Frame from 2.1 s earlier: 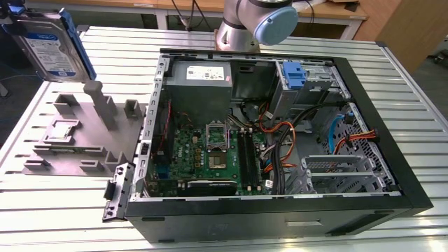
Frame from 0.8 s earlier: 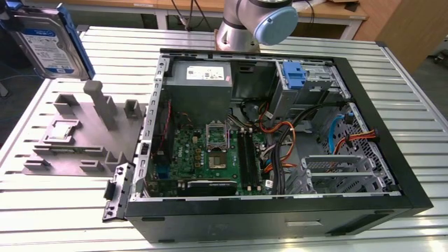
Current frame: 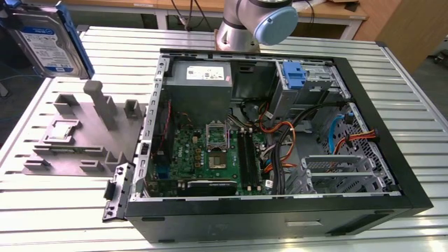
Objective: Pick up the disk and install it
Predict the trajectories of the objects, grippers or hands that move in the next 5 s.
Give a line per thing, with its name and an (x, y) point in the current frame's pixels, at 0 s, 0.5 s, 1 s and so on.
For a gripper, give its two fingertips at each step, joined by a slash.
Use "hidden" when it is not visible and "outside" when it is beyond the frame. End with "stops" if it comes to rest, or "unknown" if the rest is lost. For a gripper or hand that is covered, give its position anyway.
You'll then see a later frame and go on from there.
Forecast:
hard disk in blue caddy: (50, 42) (49, 41) (48, 40) (48, 39) (47, 38) (47, 38) (46, 37) (45, 34) (44, 31) (42, 28) (40, 24)
gripper: (25, 23)/(17, 31) (25, 22)/(16, 30) (24, 21)/(16, 29) (23, 20)/(15, 28) (22, 19)/(14, 27) (22, 18)/(14, 27) (21, 17)/(13, 25) (19, 13)/(10, 22) (17, 9)/(8, 17) (14, 5)/(5, 13) (11, 0)/(2, 8)

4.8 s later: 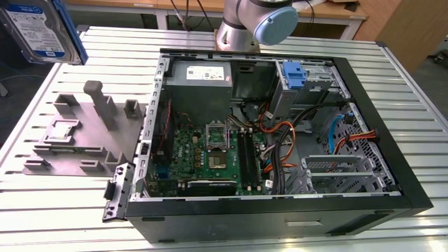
hard disk in blue caddy: (41, 25) (39, 22) (37, 19) (36, 17) (36, 17) (38, 17) (38, 17) (38, 17) (38, 16) stops
gripper: (12, 2)/(3, 10) outside outside outside outside outside outside outside outside outside outside

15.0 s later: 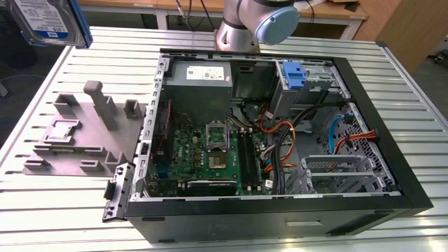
hard disk in blue caddy: (43, 5) (43, 5) (44, 5) (45, 5) (46, 5) (48, 5) (49, 5) (51, 5) stops

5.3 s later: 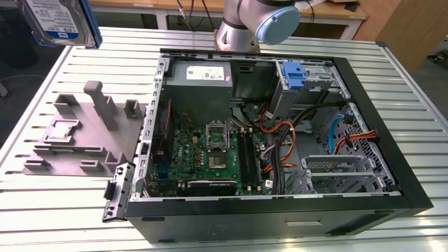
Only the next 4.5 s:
hard disk in blue caddy: (54, 5) (55, 5) (55, 5) (56, 5) (57, 5) (58, 5) (59, 5) (61, 5) stops

